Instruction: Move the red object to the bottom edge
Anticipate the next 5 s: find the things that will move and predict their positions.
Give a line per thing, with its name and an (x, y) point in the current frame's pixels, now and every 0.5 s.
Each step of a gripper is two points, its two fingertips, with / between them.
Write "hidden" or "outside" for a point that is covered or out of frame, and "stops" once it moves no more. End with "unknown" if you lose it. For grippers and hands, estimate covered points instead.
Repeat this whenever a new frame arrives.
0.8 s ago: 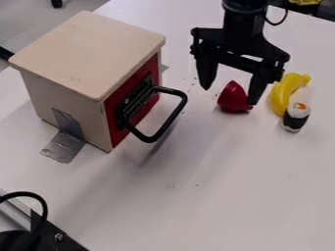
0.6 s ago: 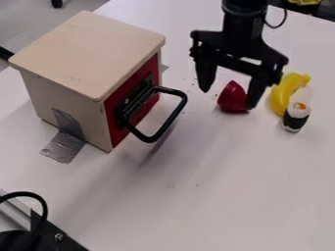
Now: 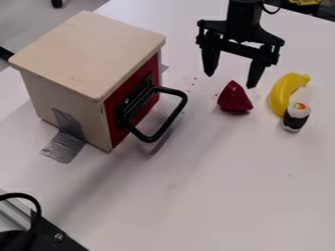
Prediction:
red toy sweet potato half: (234, 98) (234, 98) (231, 97) (229, 97) (229, 98) (227, 110) (232, 113) (231, 114) (228, 113) (226, 111) (227, 118)
black robot gripper: (209, 76)/(250, 88) (208, 81)/(245, 93) (211, 90)/(247, 100) (212, 97)/(248, 107) (215, 97)/(245, 104) (224, 84)/(242, 88) (225, 89)/(235, 91) (215, 98)/(237, 103) (210, 106)/(240, 113) (207, 113)/(240, 121) (207, 123)/(242, 135)

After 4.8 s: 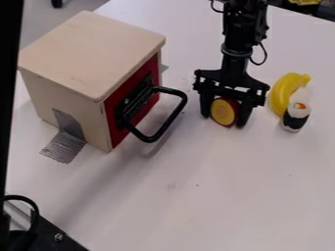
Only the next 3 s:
red toy sweet potato half: (225, 111) (230, 128) (235, 146) (237, 159) (237, 170) (237, 181) (237, 187)
black robot gripper: (206, 117)/(240, 126) (209, 133)/(245, 147) (213, 149)/(251, 168) (211, 155)/(253, 175) (207, 154)/(253, 174) (203, 153)/(253, 173) (200, 152)/(253, 172)

